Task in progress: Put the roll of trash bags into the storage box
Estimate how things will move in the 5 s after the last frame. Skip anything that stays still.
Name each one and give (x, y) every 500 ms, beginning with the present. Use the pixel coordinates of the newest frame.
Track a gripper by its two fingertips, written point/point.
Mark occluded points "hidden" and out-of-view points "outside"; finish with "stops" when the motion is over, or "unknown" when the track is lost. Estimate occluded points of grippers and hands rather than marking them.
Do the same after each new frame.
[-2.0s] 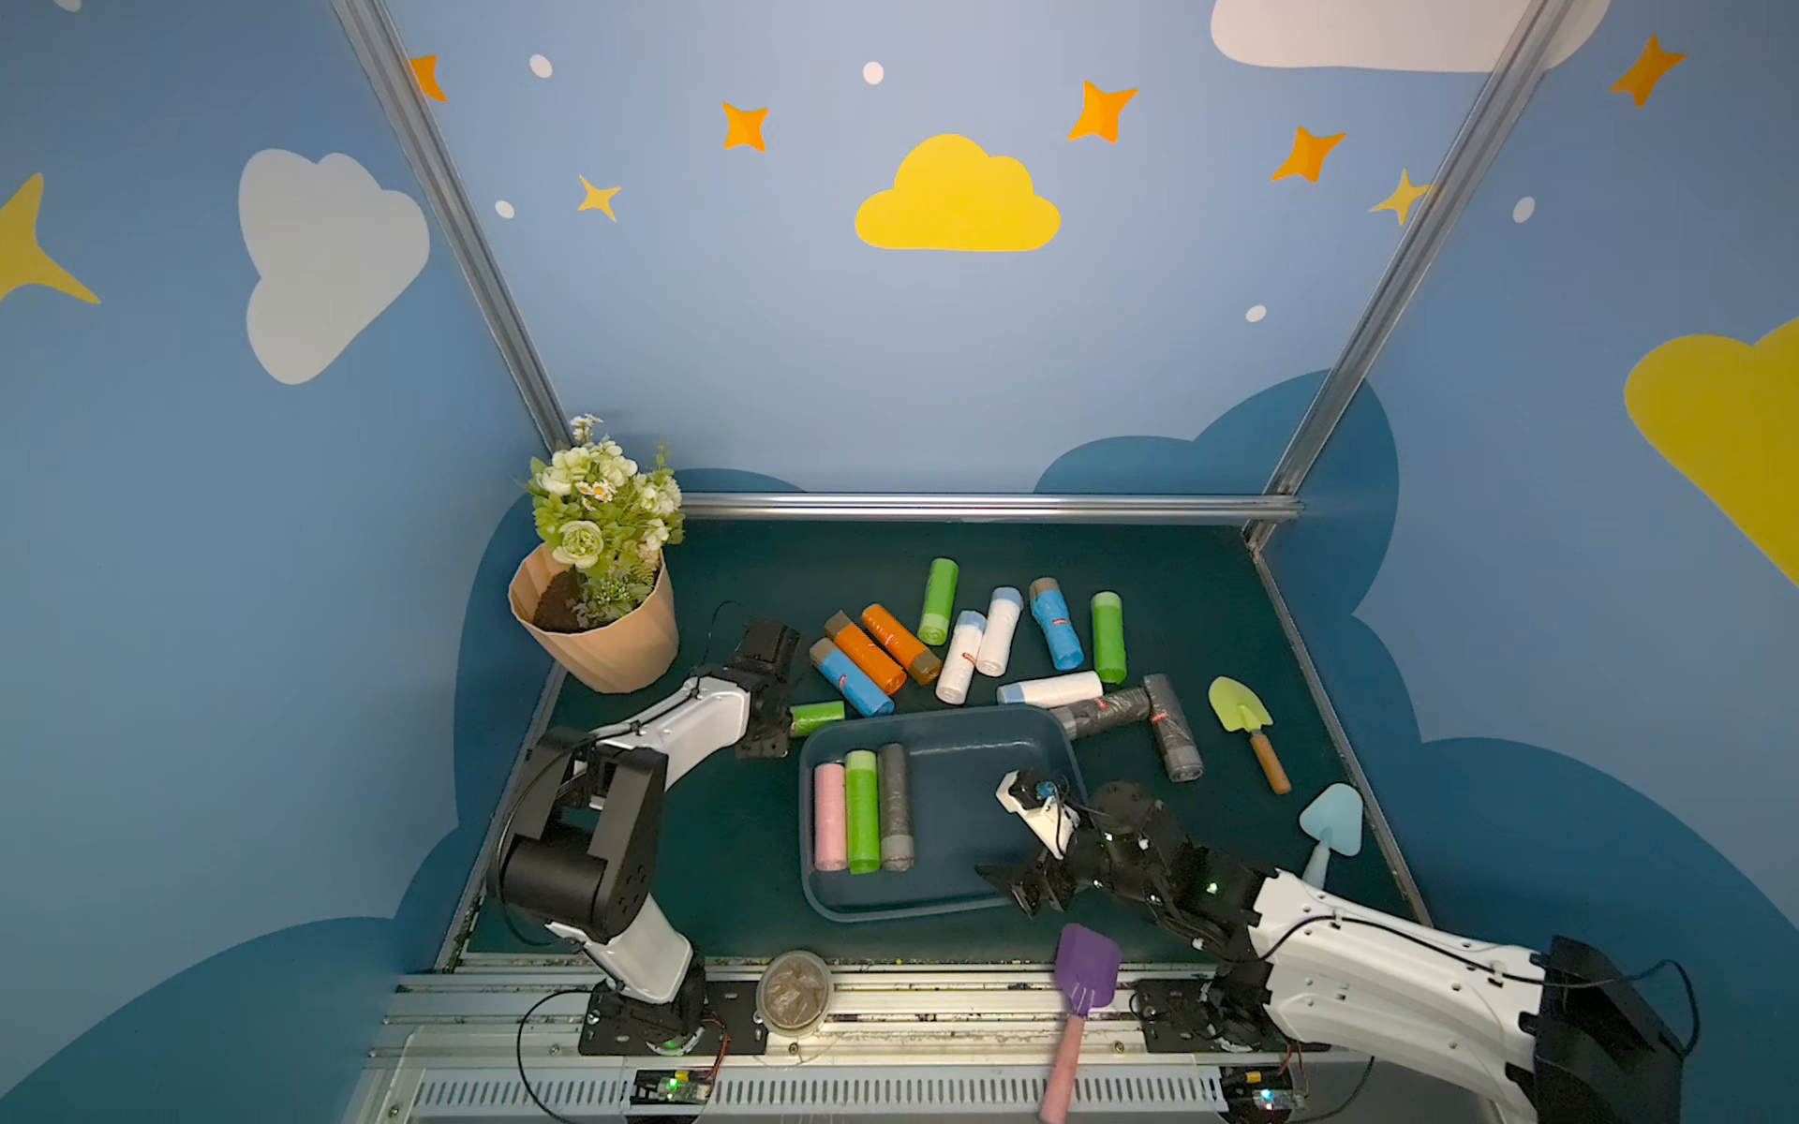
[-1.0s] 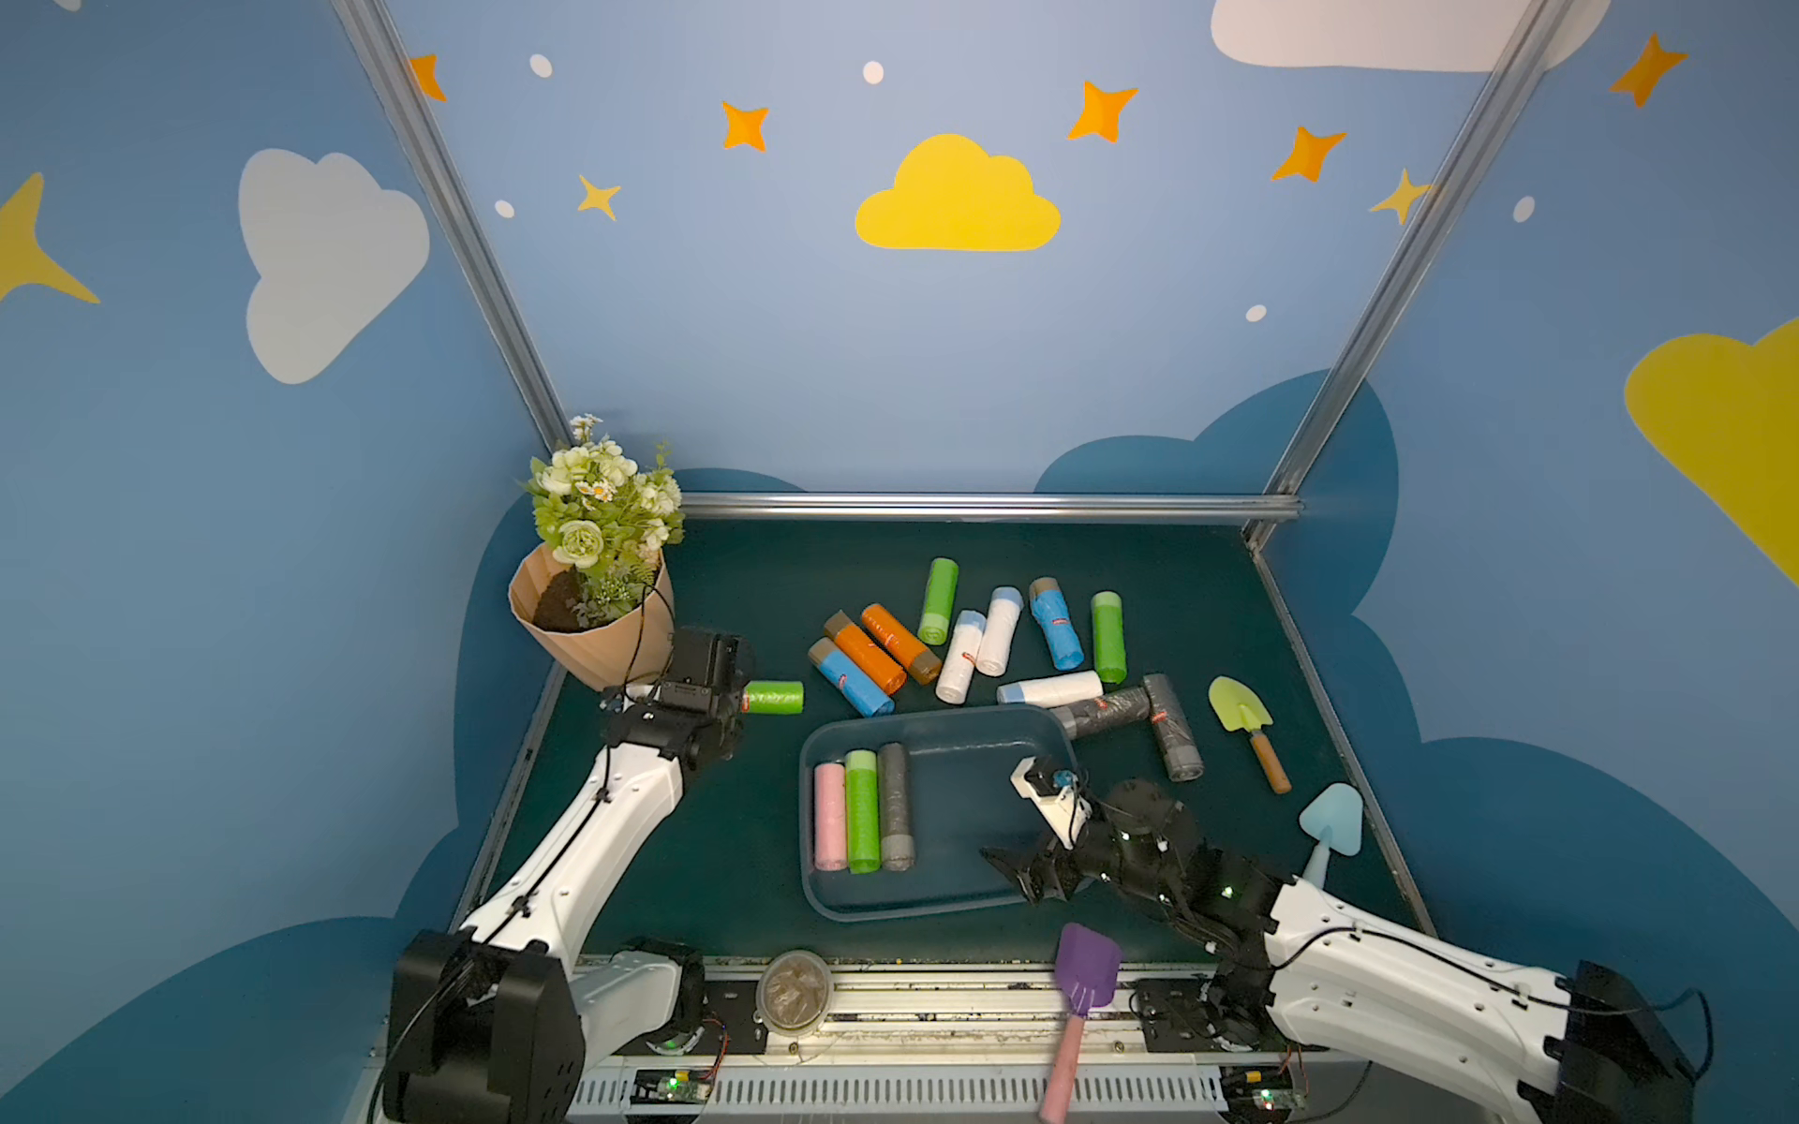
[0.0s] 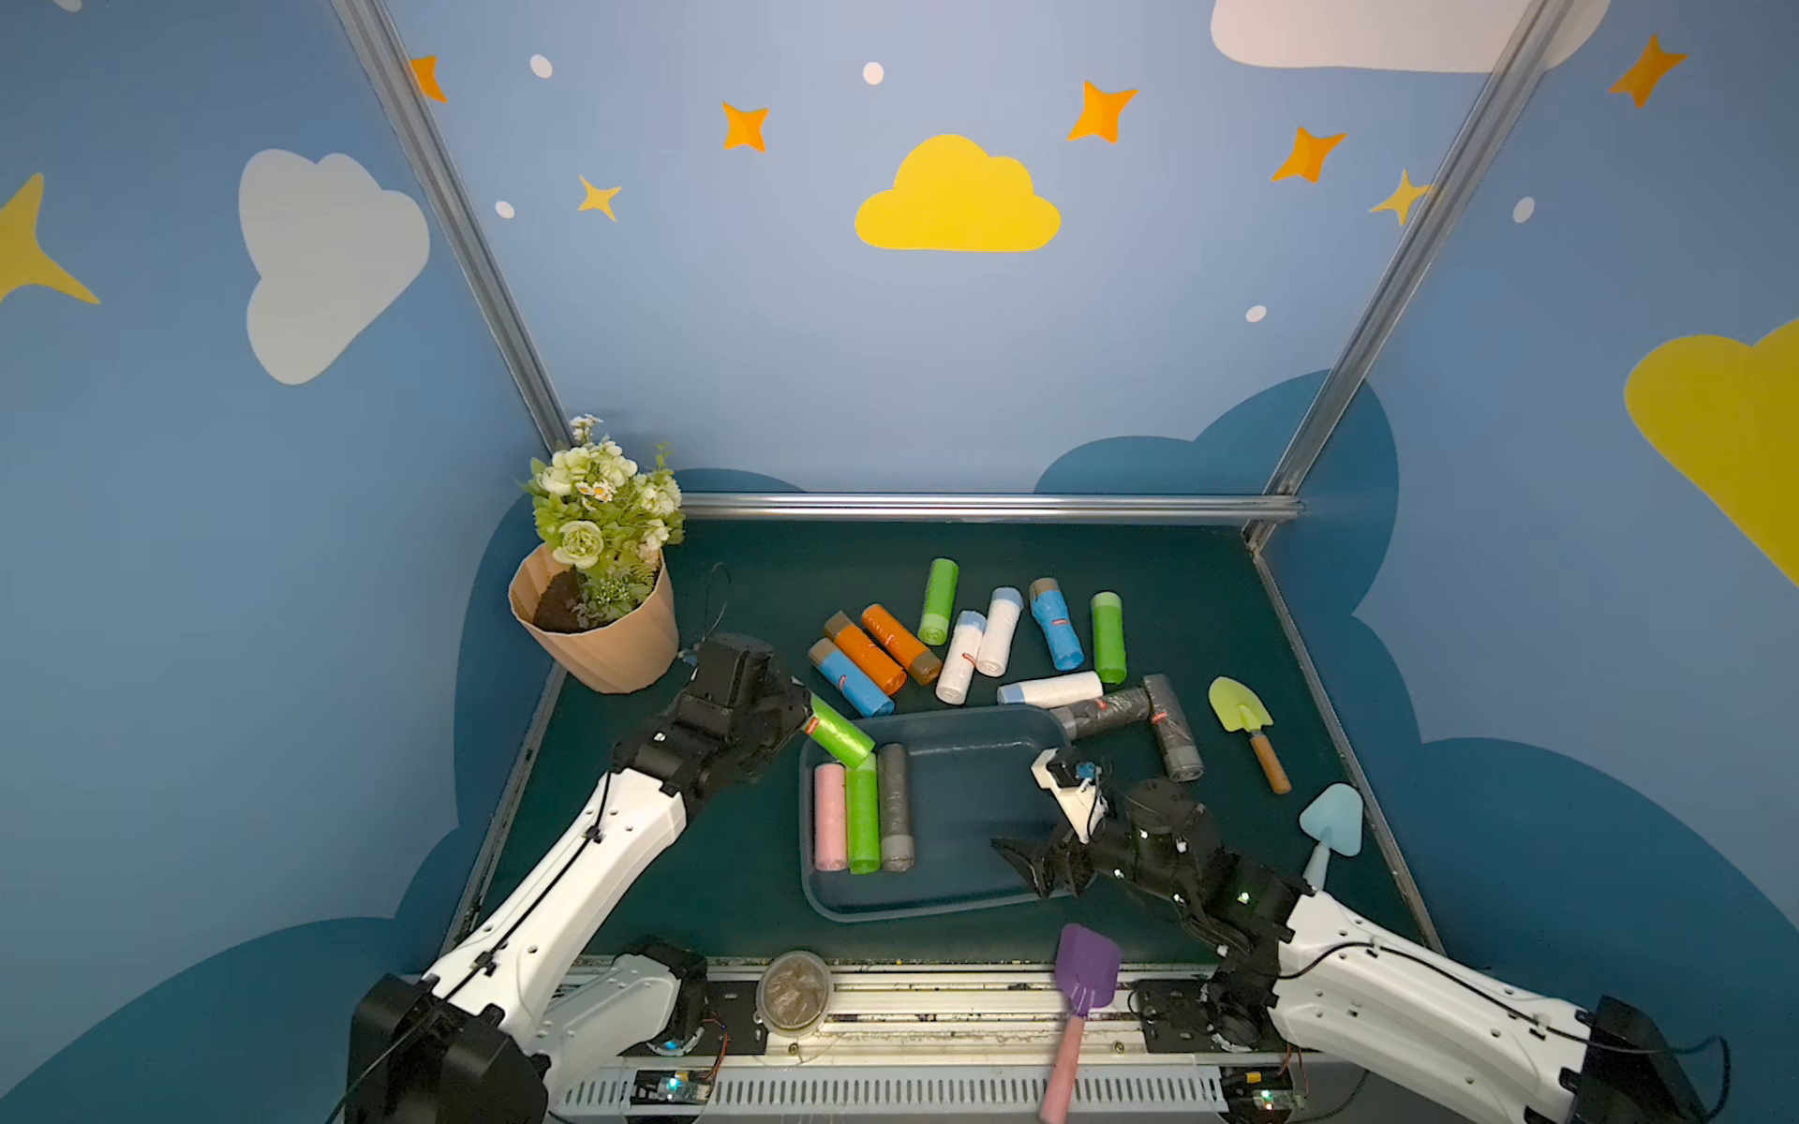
green trash bag roll: (826, 722) (911, 764) (928, 778) (939, 795) (937, 807) stops
robot's left gripper: (790, 711)/(807, 694) (889, 731)/(912, 726) (917, 744)/(941, 744) (930, 765)/(954, 767) (930, 778)/(953, 780) (922, 779)/(946, 782) (917, 780)/(943, 782) (915, 777)/(945, 779) (910, 770)/(945, 771) (910, 766)/(943, 767) (897, 750)/(931, 751)

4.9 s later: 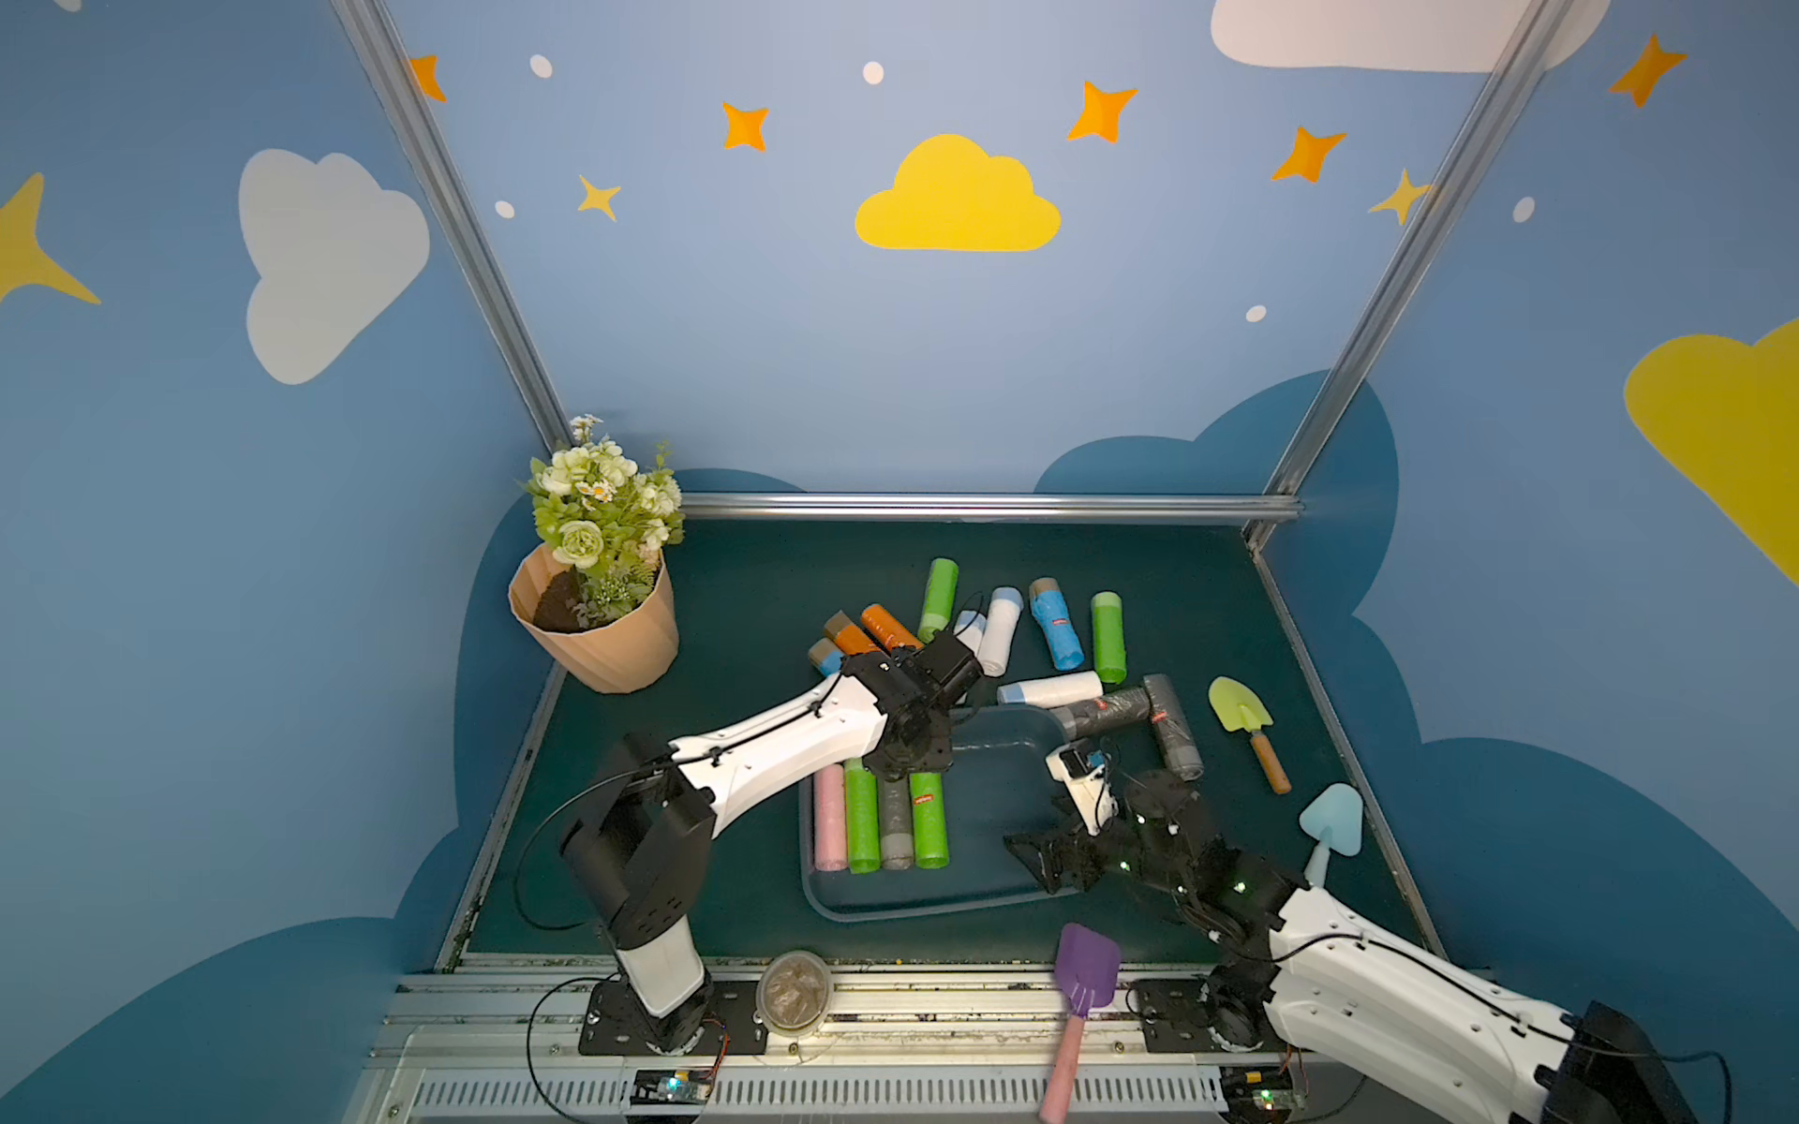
blue trash bag roll: (849, 677) (849, 677) (849, 677) (847, 678) (835, 674) (815, 660) (852, 689) (897, 725) (939, 761) (973, 791) (970, 796)
robot's left gripper: (902, 756)/(936, 757) (822, 699)/(861, 685) (818, 675)/(848, 656) (831, 686)/(859, 666) (826, 685)/(845, 671) (803, 658)/(823, 643) (825, 665)/(848, 651) (887, 729)/(913, 721) (936, 766)/(963, 762) (966, 777)/(993, 774) (958, 784)/(985, 781)

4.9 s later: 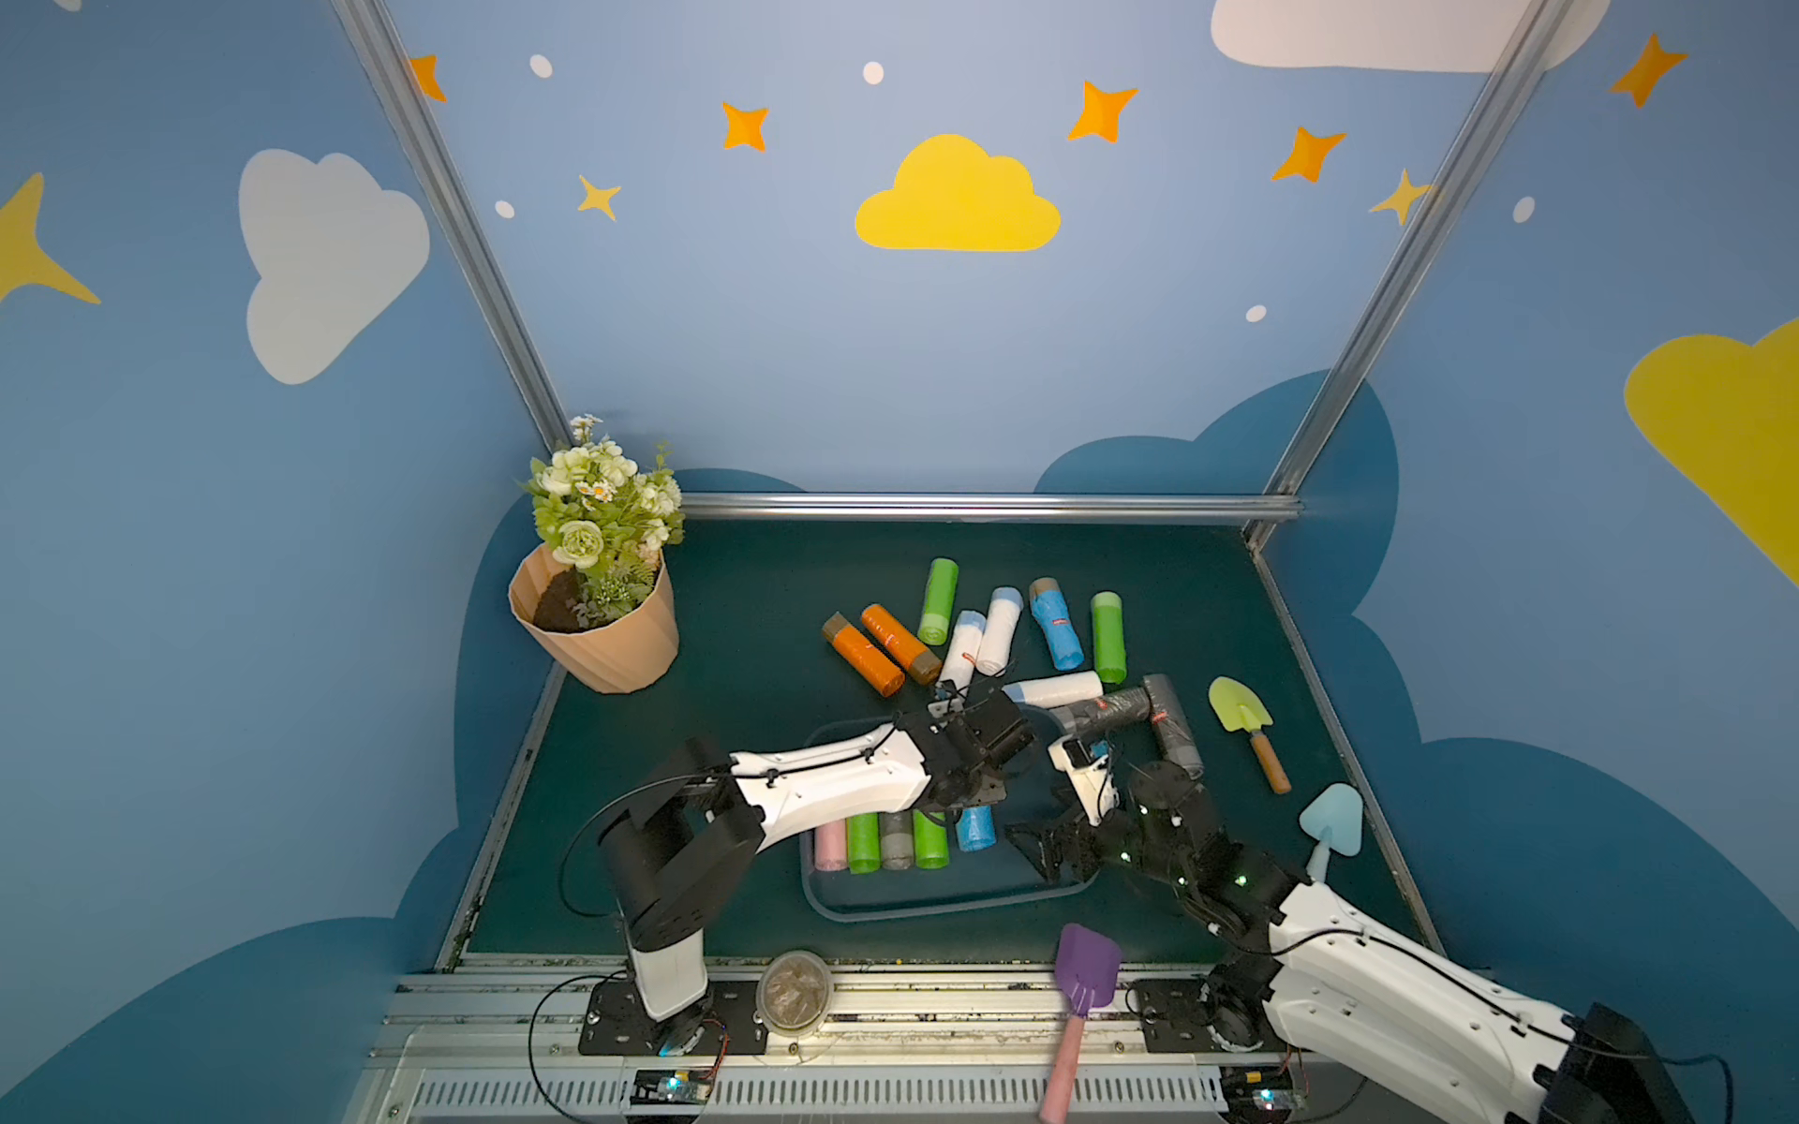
robot's left gripper: (960, 782)/(987, 780) (947, 788)/(974, 786) (946, 785)/(973, 782) (945, 786)/(974, 783) (948, 790)/(977, 787) (946, 789)/(980, 786) (940, 785)/(973, 784) (926, 782)/(958, 782) (903, 759)/(937, 757) (828, 693)/(870, 676) (850, 678)/(883, 659)

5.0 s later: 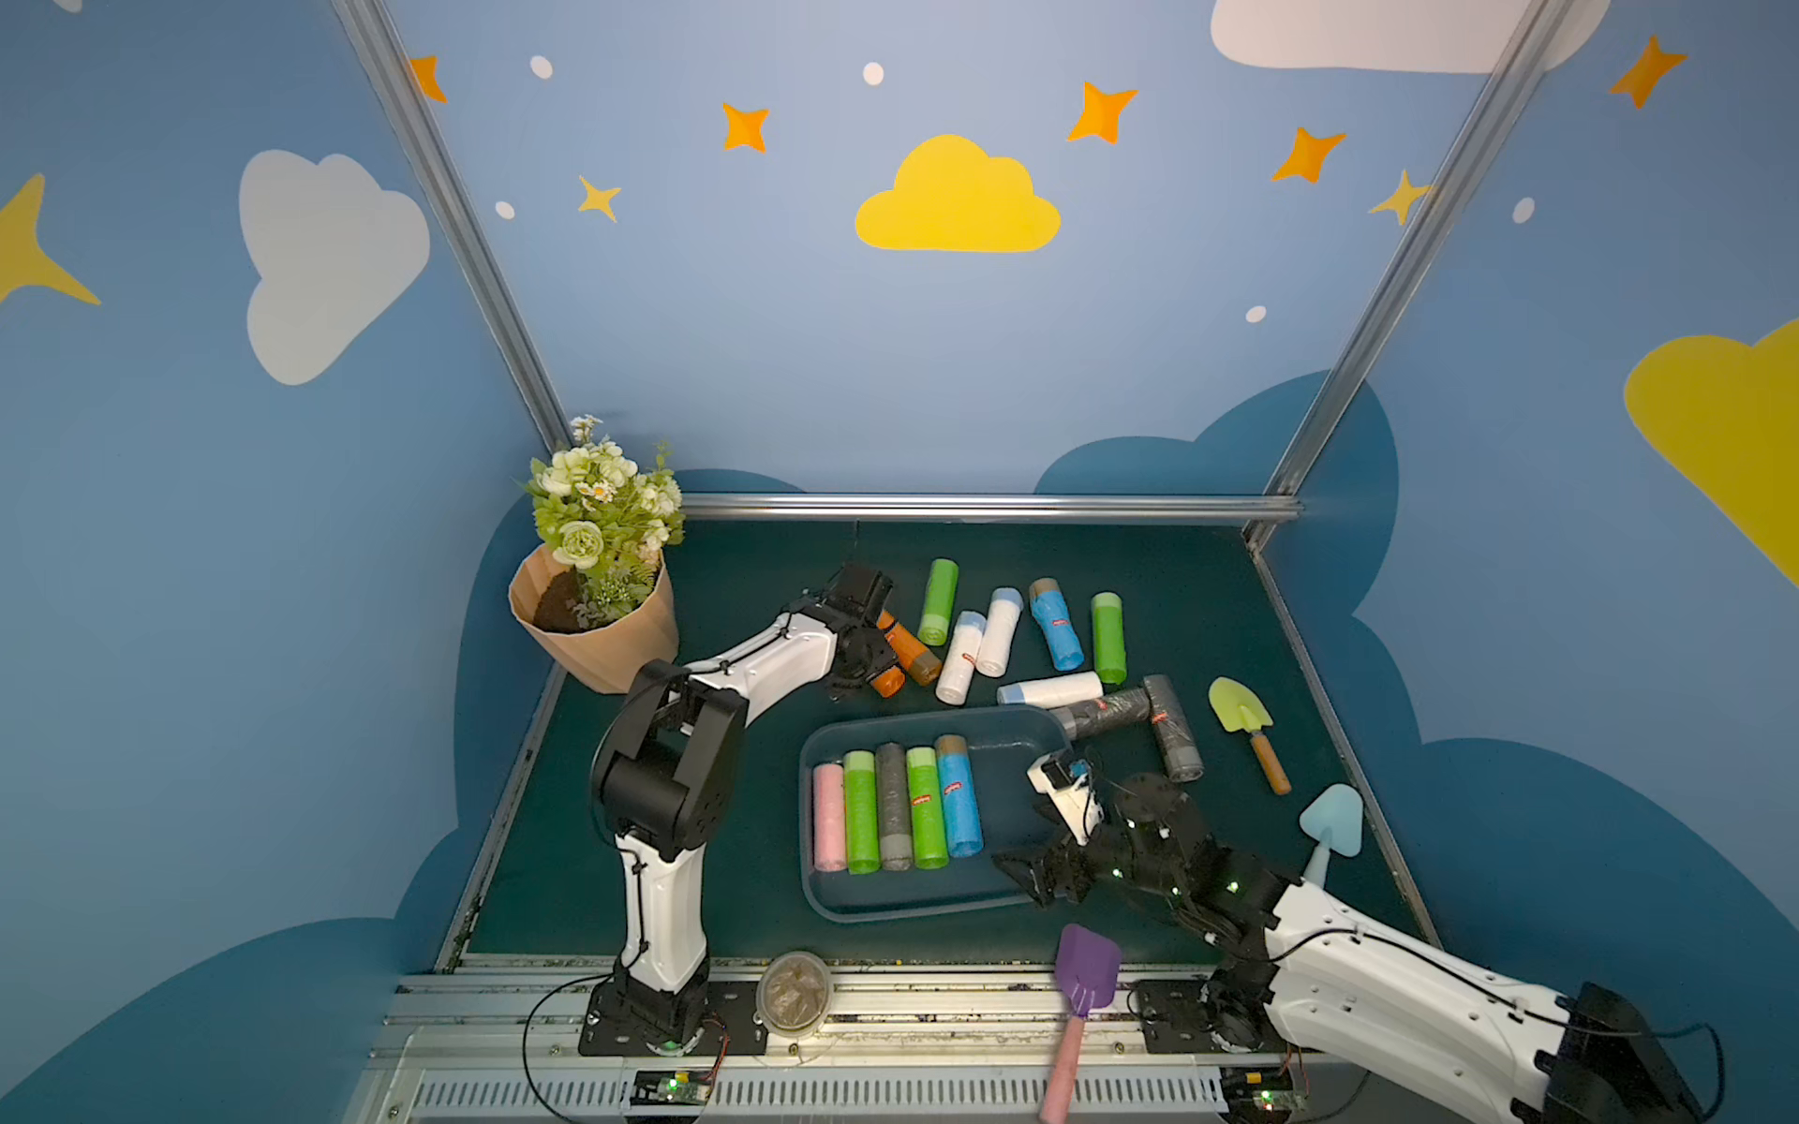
orange trash bag roll: (863, 655) (863, 655) (855, 655) (824, 641) (860, 670) (913, 722) (948, 754) (981, 776) (989, 782) stops
robot's left gripper: (850, 678)/(883, 659) (853, 670)/(881, 649) (852, 666)/(872, 651) (819, 658)/(840, 646) (823, 655)/(845, 644) (908, 723)/(933, 717) (946, 760)/(971, 755) (972, 777)/(998, 773) (983, 789)/(1008, 784) stops
robot's right gripper: (996, 856)/(1032, 810) (998, 848)/(1036, 803) (999, 847)/(1038, 802) (1000, 846)/(1039, 802) (1002, 846)/(1041, 802) (1008, 837)/(1049, 797) (1010, 837)/(1051, 797) (1022, 843)/(1063, 808) stops

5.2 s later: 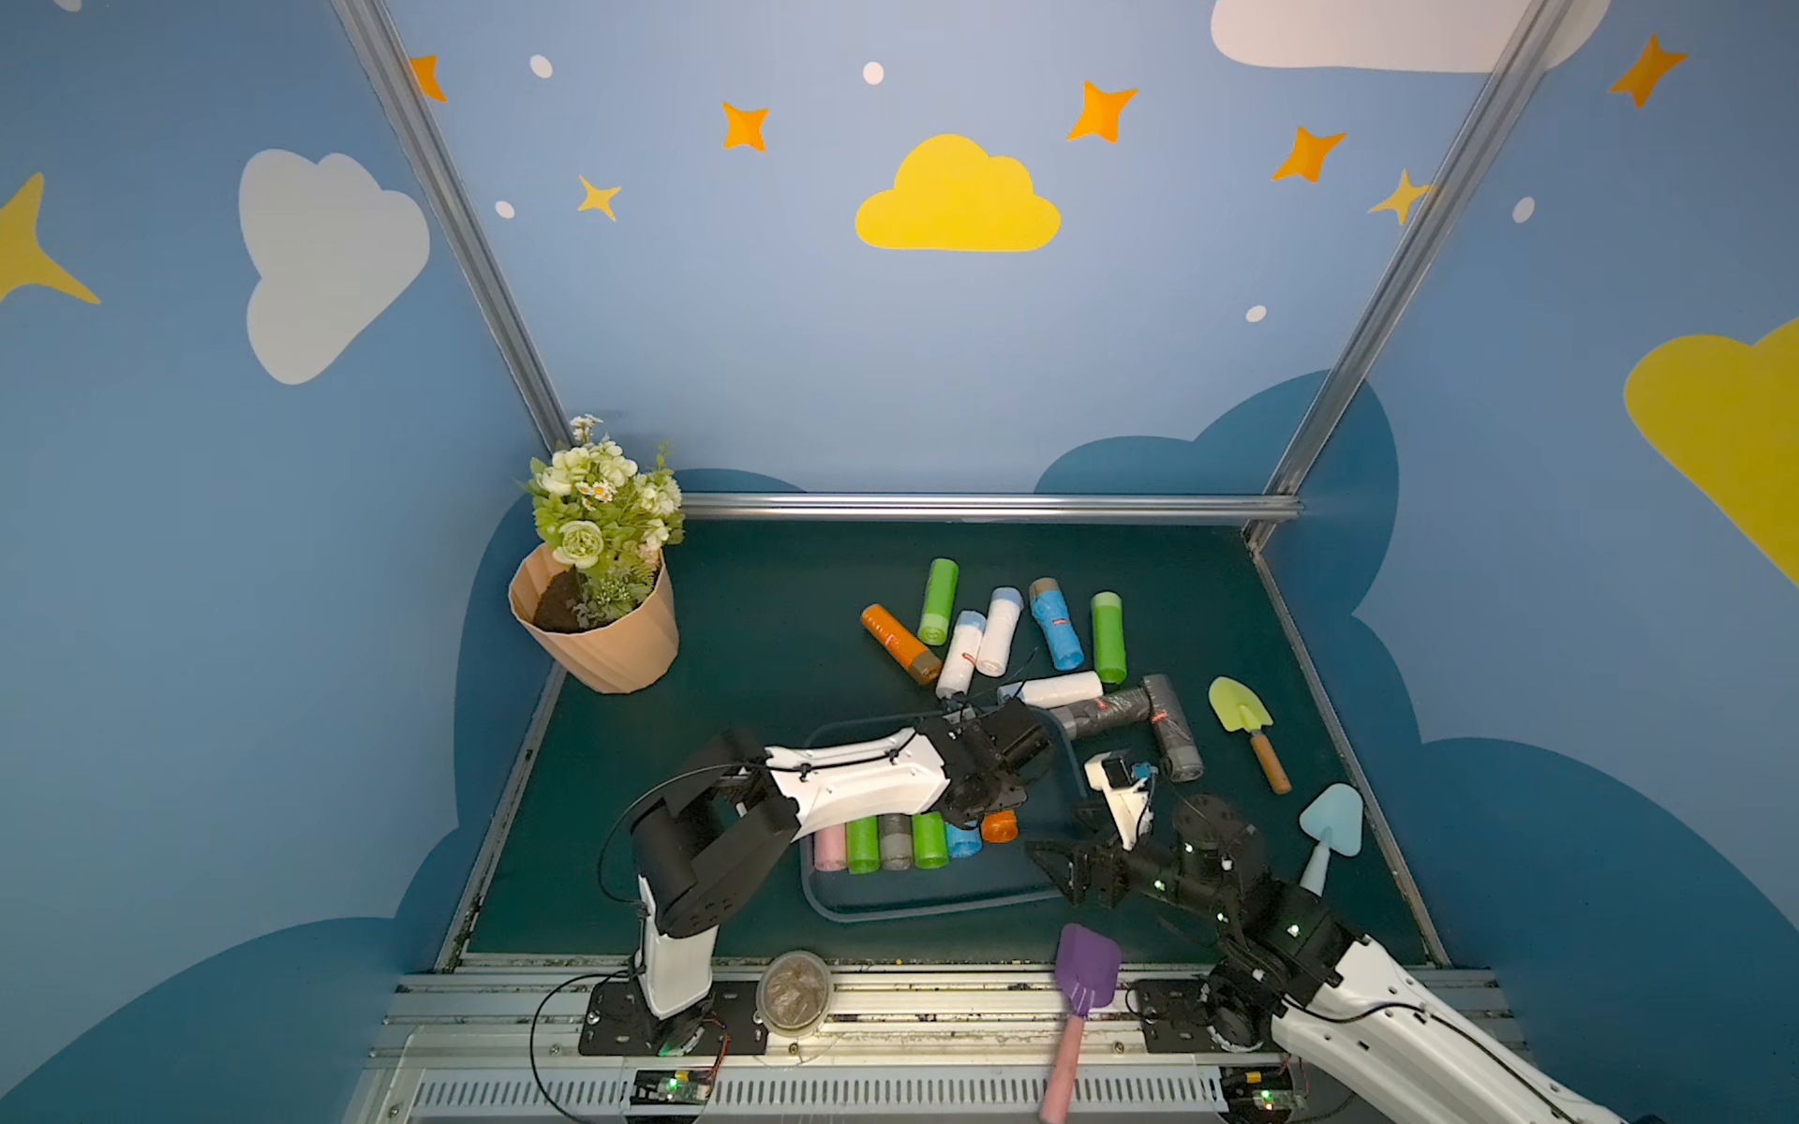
robot's left gripper: (982, 794)/(1009, 788) (981, 797)/(1009, 792) (980, 796)/(1009, 790) (977, 787)/(1002, 783) (1004, 773)/(1027, 771) (1009, 773)/(1031, 772) (1007, 769)/(1031, 767) (982, 721)/(1008, 718) (890, 659)/(919, 645) (879, 638)/(908, 618) (883, 636)/(905, 620)
robot's right gripper: (1029, 844)/(1067, 811) (1029, 845)/(1067, 811) (1029, 845)/(1067, 811) (1029, 846)/(1067, 813) (1029, 847)/(1067, 813) (1028, 850)/(1065, 815) (1028, 850)/(1065, 815) (1028, 850)/(1065, 816) (1033, 832)/(1077, 803) (1009, 784)/(1059, 758) (973, 750)/(1021, 716)

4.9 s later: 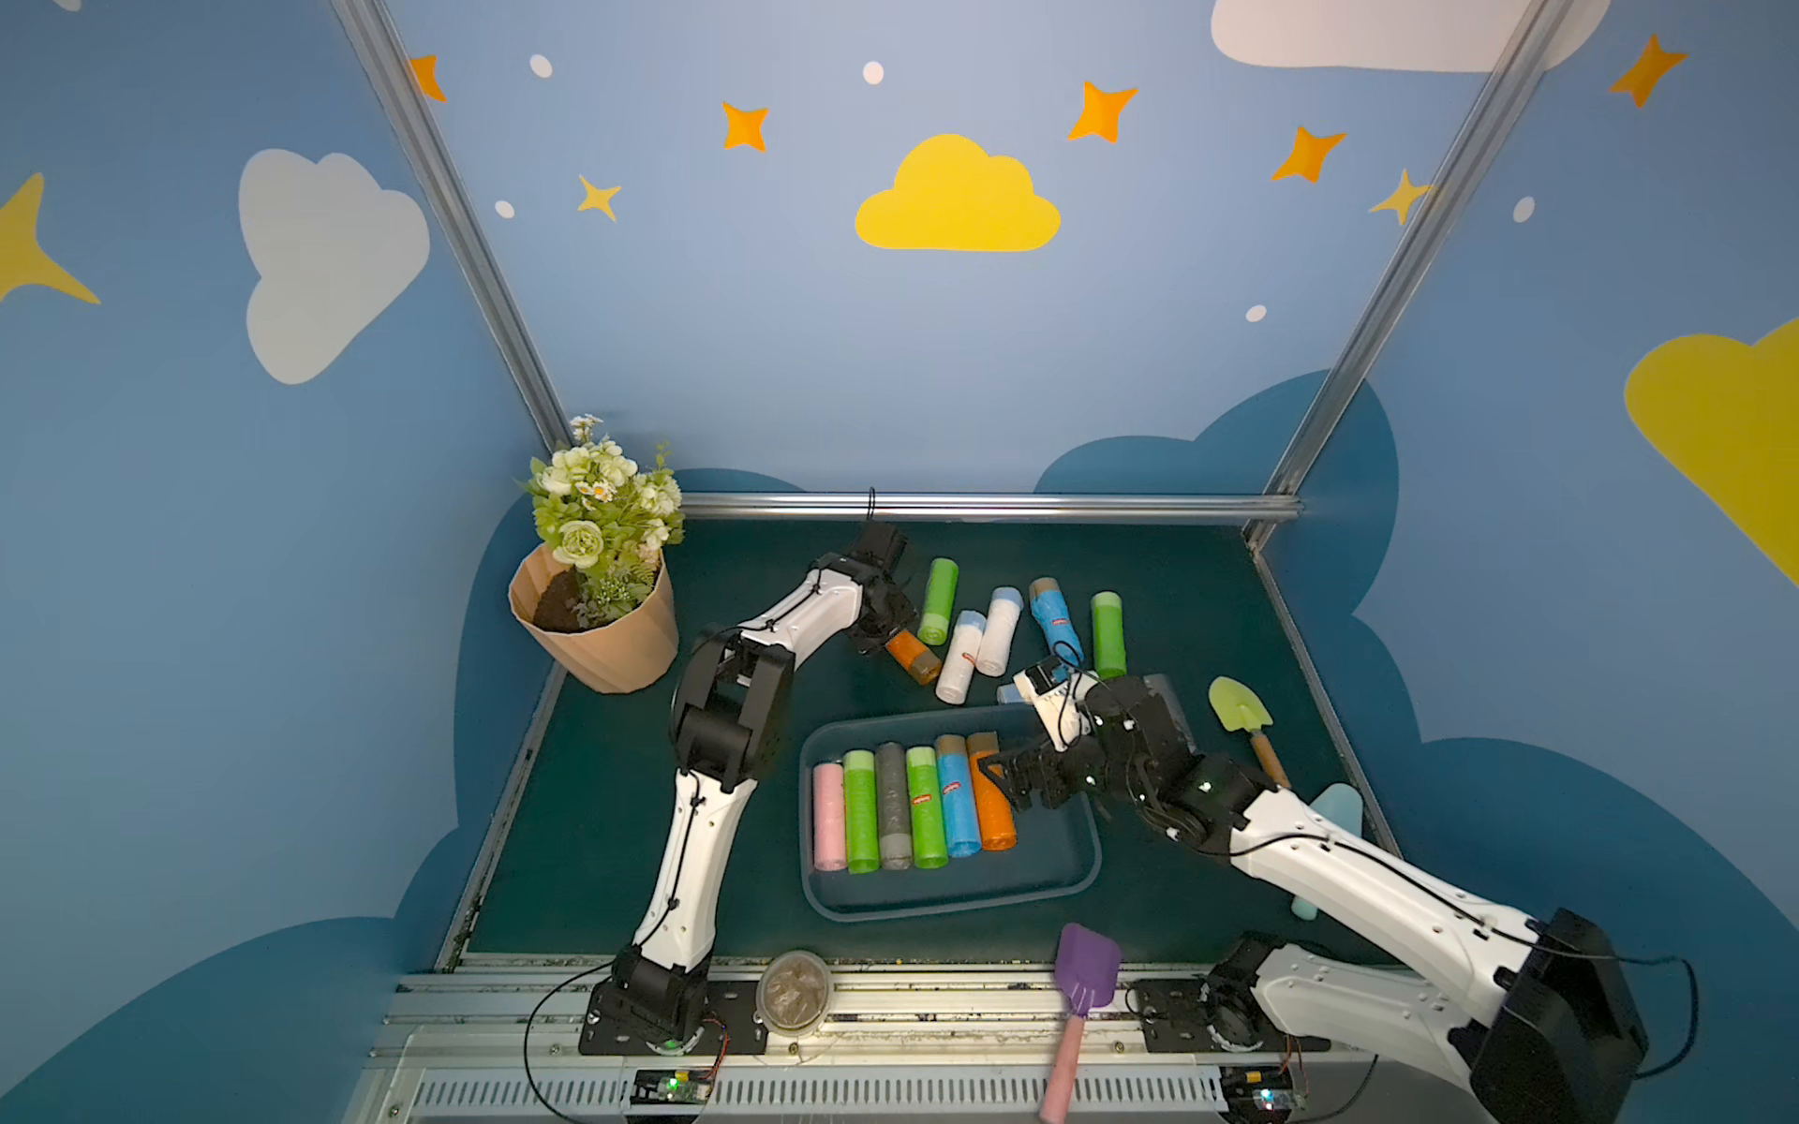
orange trash bag roll: (899, 643) (885, 655) (878, 658) (888, 680) (898, 698) (895, 709) (892, 715) (905, 713) (953, 705) (1029, 756) (1065, 781)
robot's left gripper: (881, 638)/(907, 619) (878, 641)/(894, 630) (856, 631)/(873, 618) (881, 663)/(899, 653) (891, 684)/(910, 675) (887, 697)/(906, 687) (873, 689)/(893, 679) (836, 689)/(885, 658) (828, 697)/(887, 695) (867, 717)/(917, 737) (887, 738)/(935, 770)
robot's right gripper: (983, 764)/(1031, 730) (949, 726)/(998, 697) (930, 714)/(976, 694) (903, 733)/(948, 714) (892, 737)/(933, 717) (886, 738)/(910, 727) (880, 728)/(896, 721) (888, 722)/(902, 717) (947, 725)/(962, 721) (1020, 771)/(1039, 767) (1056, 794)/(1076, 792)

